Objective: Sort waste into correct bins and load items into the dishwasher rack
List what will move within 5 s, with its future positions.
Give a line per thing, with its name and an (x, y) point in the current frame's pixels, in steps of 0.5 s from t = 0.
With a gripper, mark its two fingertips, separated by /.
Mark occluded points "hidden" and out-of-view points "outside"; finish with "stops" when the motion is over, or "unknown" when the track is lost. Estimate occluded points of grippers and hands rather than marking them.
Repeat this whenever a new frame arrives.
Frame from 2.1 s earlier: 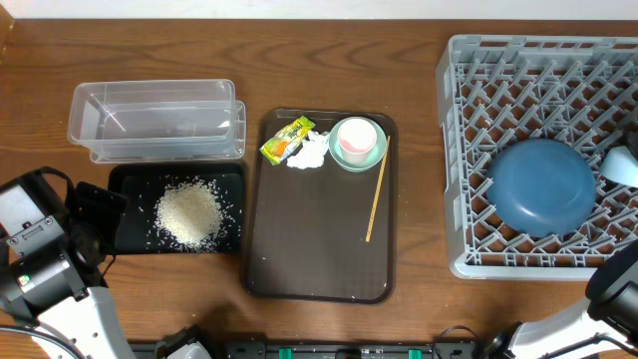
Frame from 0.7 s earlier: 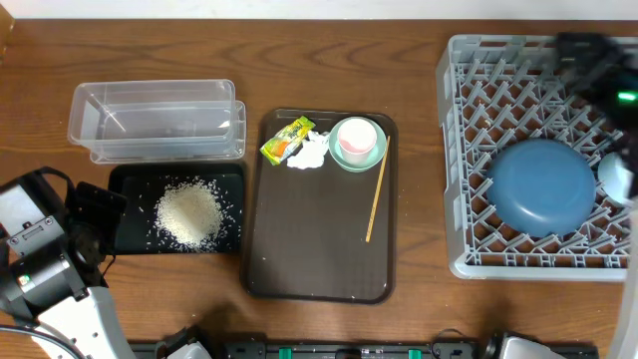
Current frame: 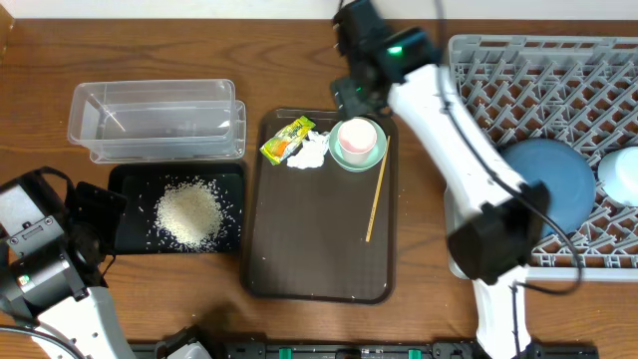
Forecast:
pink cup: (357, 140) (357, 140) (357, 140) (357, 140) (407, 99) (458, 58) (479, 67) (500, 76) (517, 84) (522, 88) (525, 95)
robot's right gripper: (344, 108)/(379, 94) (328, 138)/(351, 127) (337, 145)/(348, 139) (341, 148)/(344, 147) (350, 125)/(350, 125) (459, 51)/(459, 51) (542, 58)/(542, 58) (536, 67)/(536, 67) (528, 79)/(528, 79) (529, 86)/(529, 86) (564, 112)/(564, 115)

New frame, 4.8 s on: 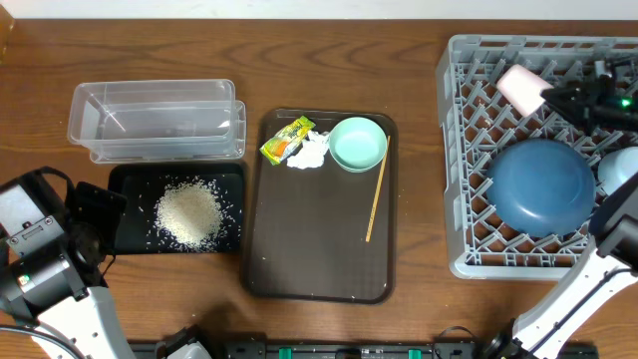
pink cup: (524, 90) (527, 102) (530, 114) stops
mint green bowl: (357, 144) (357, 144) (357, 144) (357, 144) (357, 145) (360, 153) (424, 104) (515, 35) (558, 50) (600, 65) (565, 55)
robot's right gripper: (546, 97)/(546, 98) (601, 107)/(603, 110) (483, 61)/(526, 74) (319, 142)/(347, 126) (328, 169)/(344, 159) (339, 168)/(340, 167) (347, 135)/(347, 135) (543, 10)/(543, 10) (620, 39)/(620, 39) (615, 57)/(615, 57) (577, 50)/(577, 50)

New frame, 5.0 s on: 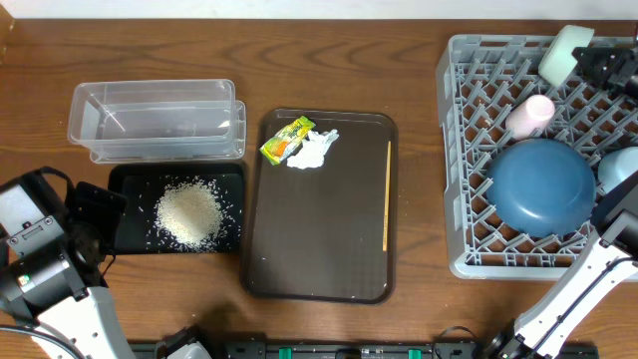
mint green bowl: (565, 55) (585, 66) (594, 77) (601, 92) (600, 92) (600, 93) (599, 95) (600, 98) (600, 101) (596, 103) (591, 105)
robot's right gripper: (577, 50)/(577, 50) (597, 61)/(597, 61) (607, 85)/(607, 86) outside (622, 39)/(626, 42) (619, 69)/(627, 73) (625, 99)/(625, 99) (633, 76)/(635, 78) (626, 91)/(628, 92) (595, 85)/(597, 86) (564, 70)/(566, 71)

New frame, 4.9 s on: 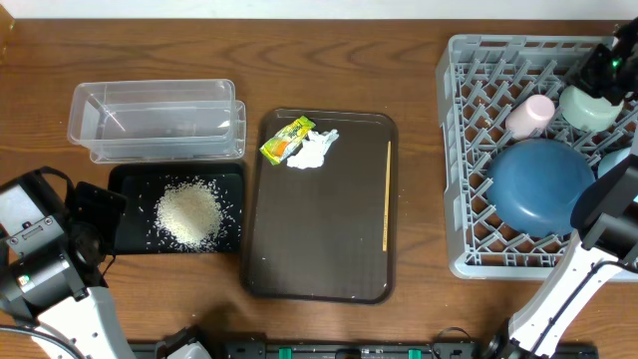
wooden chopstick: (387, 196) (387, 196) (387, 196) (387, 196) (378, 199) (373, 201) (392, 184) (423, 155) (453, 125) (465, 116) (465, 118)
robot's right gripper: (570, 75)/(572, 76) (465, 64)/(477, 69) (352, 129)/(388, 123) (367, 177)/(387, 176) (371, 190)/(390, 190) (375, 189)/(375, 189) (398, 139)/(398, 139) (502, 76)/(502, 76) (468, 81)/(496, 82) (454, 79)/(499, 88) (574, 92)/(624, 123)

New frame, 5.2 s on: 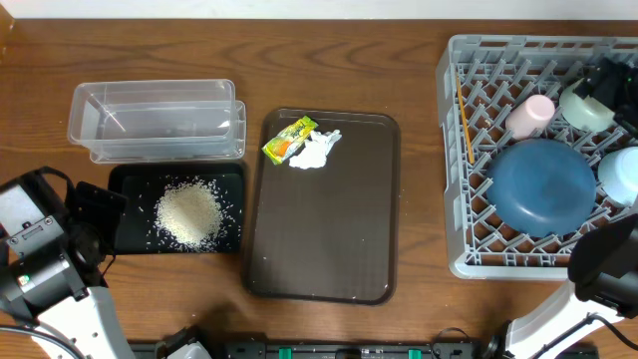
robot's left gripper: (84, 252)/(105, 199) (84, 252)/(105, 199) (139, 249)/(154, 198) (226, 196)/(256, 174) (269, 140)/(317, 140) (285, 138)/(321, 141) (299, 149)/(332, 155) (304, 148)/(333, 154) (308, 158)/(328, 163) (319, 161)/(321, 161) (265, 90)/(266, 90)

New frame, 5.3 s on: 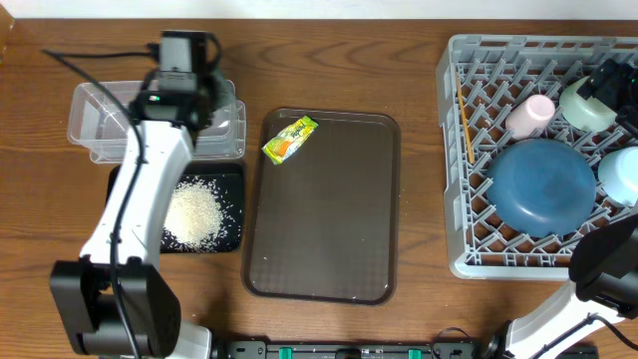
yellow-green snack wrapper: (290, 140) (290, 140) (290, 140) hidden hidden hidden hidden hidden (173, 125) (173, 128) (171, 132)
robot's left gripper: (198, 91)/(201, 89) (169, 109)/(196, 82) (277, 115)/(314, 118) (285, 127)/(318, 138) (287, 126)/(314, 136) (287, 128)/(313, 137) (299, 131)/(300, 131) (289, 84)/(290, 84) (174, 67)/(176, 66) (136, 95)/(165, 69) (116, 188)/(145, 148)

